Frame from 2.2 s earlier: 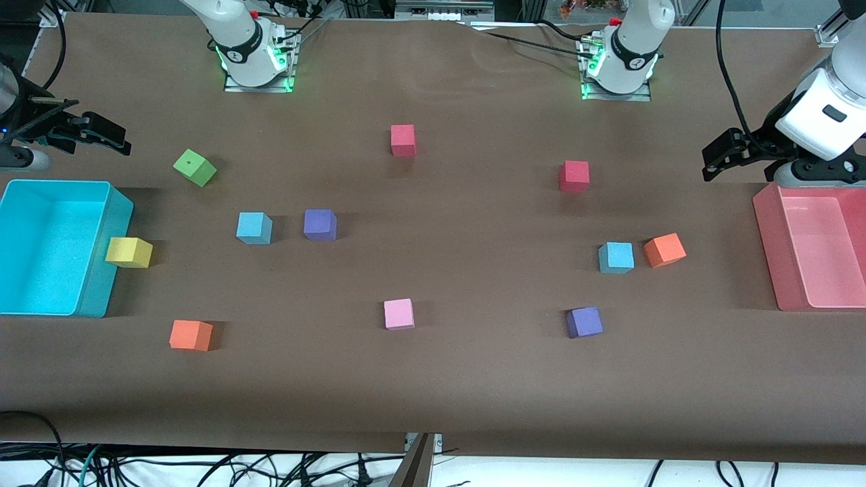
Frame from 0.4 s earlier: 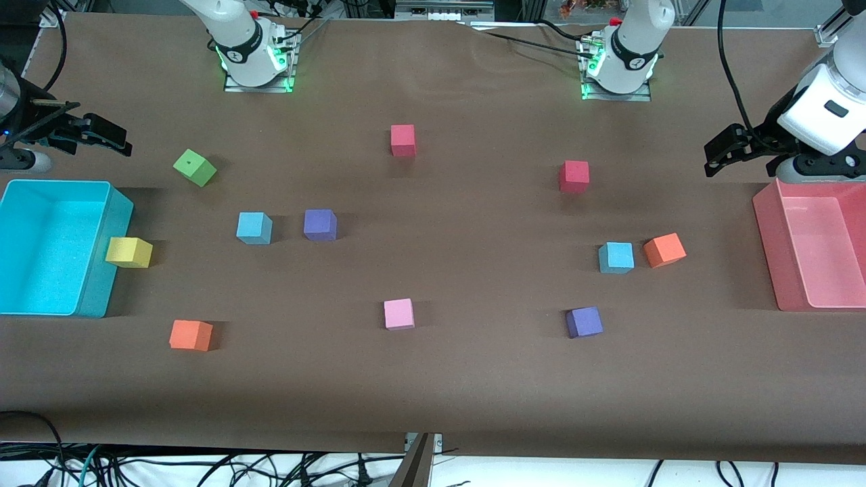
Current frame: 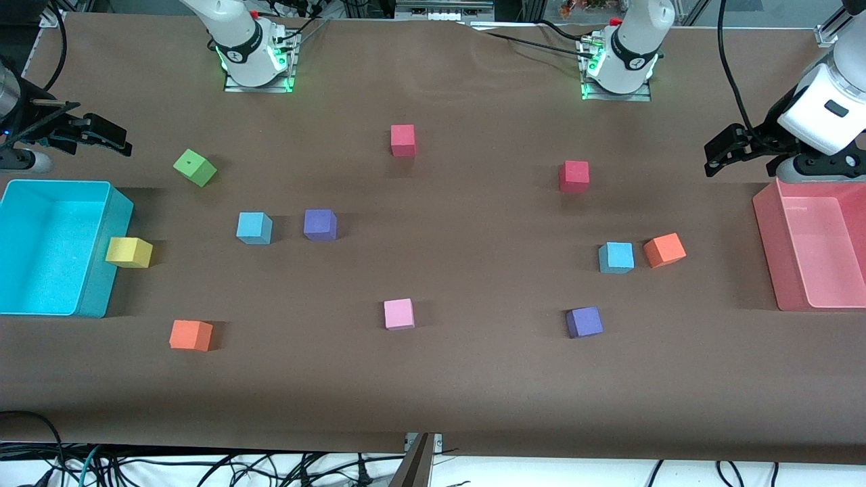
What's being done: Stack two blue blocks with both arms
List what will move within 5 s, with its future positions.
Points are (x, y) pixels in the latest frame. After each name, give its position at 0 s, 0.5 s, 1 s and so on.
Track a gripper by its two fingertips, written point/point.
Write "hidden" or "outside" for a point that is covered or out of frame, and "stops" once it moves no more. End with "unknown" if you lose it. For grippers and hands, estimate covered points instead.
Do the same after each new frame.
robot's right gripper: (78, 150)/(128, 152) (78, 150)/(128, 152) (78, 150)/(128, 152) (78, 150)/(128, 152) (78, 150)/(128, 152) (82, 154)/(133, 155) (155, 202)/(201, 199) (199, 238)/(238, 234) (222, 228)/(258, 229) (235, 227)/(270, 227) (238, 227)/(272, 227)

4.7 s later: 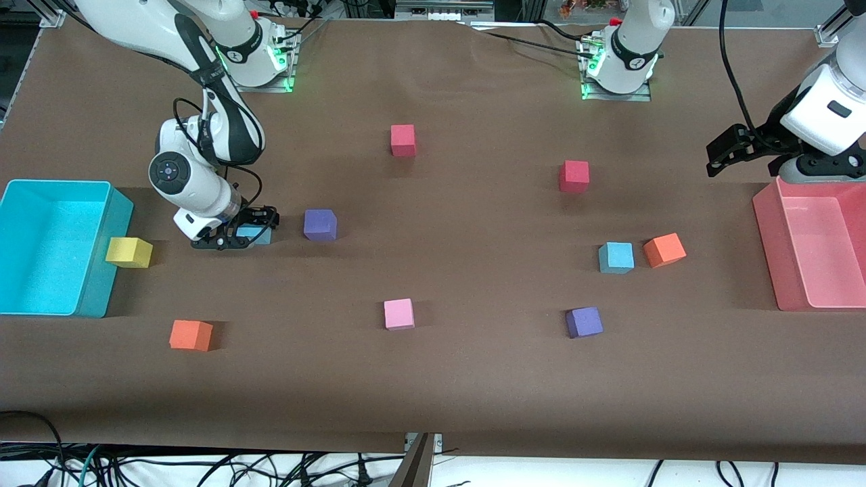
light blue block: (254, 227) (258, 228) (298, 226) (337, 223) (380, 217) (412, 213) (422, 213) stops
robot's left gripper: (711, 171)/(767, 170) (711, 171)/(767, 170) (711, 171)/(767, 170) (711, 171)/(767, 170) (711, 171)/(767, 170) (711, 171)/(767, 170) (711, 171)/(767, 170) (711, 171)/(767, 170) (710, 172)/(766, 170) (706, 178)/(762, 177) (676, 204)/(725, 203)
robot's right gripper: (237, 227)/(271, 227) (246, 227)/(268, 227) (248, 230)/(269, 230) (297, 229)/(319, 227) (367, 216)/(388, 214) (401, 210)/(421, 208) (409, 210)/(428, 208) (411, 212)/(430, 211) (407, 215)/(442, 213) (409, 221)/(445, 215) (402, 228)/(436, 210)

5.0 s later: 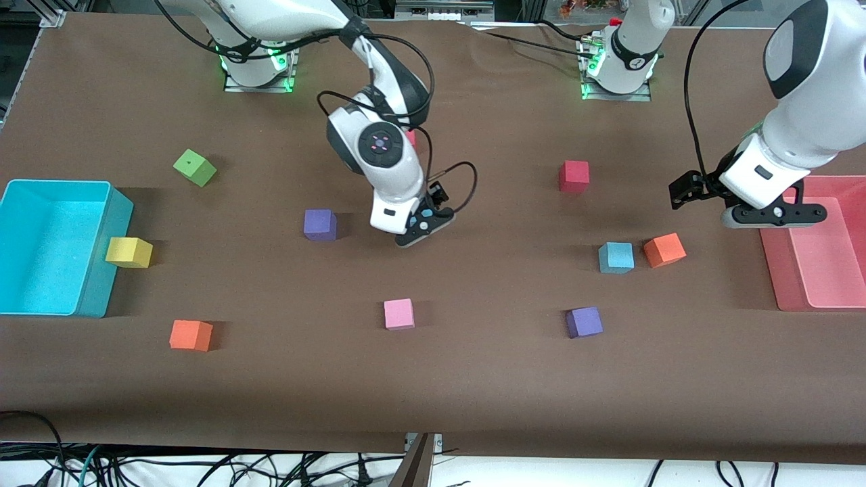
light blue block: (616, 257) (616, 257) (616, 257) (616, 257) (616, 257) (615, 257) (612, 257) (607, 253) (558, 242) hidden hidden
robot's left gripper: (674, 204)/(723, 203) (651, 210)/(695, 209) (628, 232)/(667, 233) (606, 247)/(643, 249) (598, 254)/(634, 256) (596, 257)/(632, 260) (600, 259)/(623, 261) (596, 253)/(619, 256) (539, 238)/(563, 239) (469, 216)/(492, 215) (420, 199)/(442, 195)
robot's right gripper: (401, 229)/(435, 210) (390, 232)/(415, 205) (394, 230)/(410, 197) (393, 228)/(406, 194) (397, 222)/(407, 189) (404, 219)/(412, 186) stops

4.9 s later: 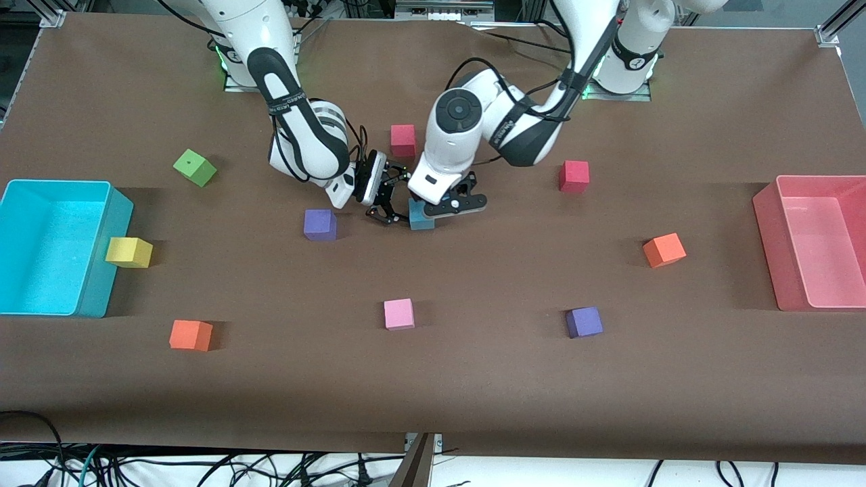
robot's left gripper: (427, 201)/(449, 197) (410, 198)/(432, 194) (410, 199)/(431, 195) (407, 200)/(428, 196) (410, 204)/(431, 200) (410, 205)/(431, 200) (402, 206)/(434, 199) (400, 212)/(437, 203) (489, 203)/(532, 192) (627, 175)/(680, 175) (710, 163)/(764, 168)

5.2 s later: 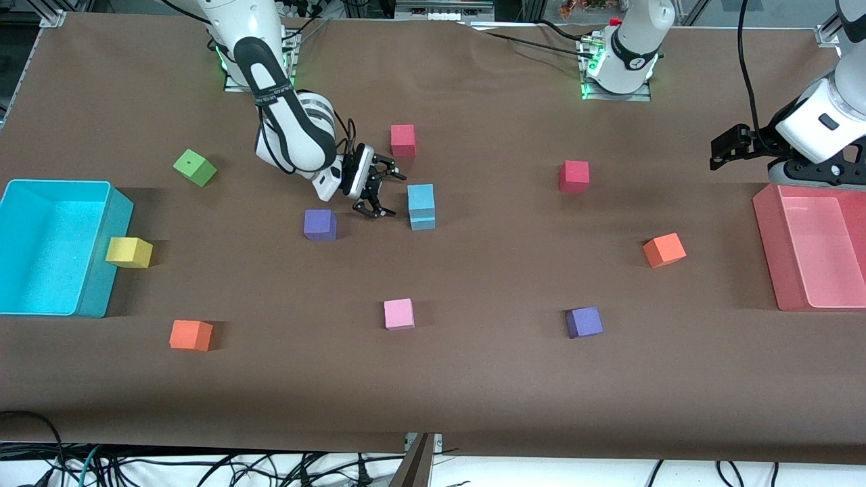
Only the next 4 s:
robot's right gripper: (395, 213)/(405, 181) (384, 206)/(393, 173) (360, 200)/(370, 163) (265, 196)/(282, 158) (171, 187)/(213, 169) (95, 164)/(148, 169) (42, 160)/(98, 166) (58, 165)/(113, 170) unknown

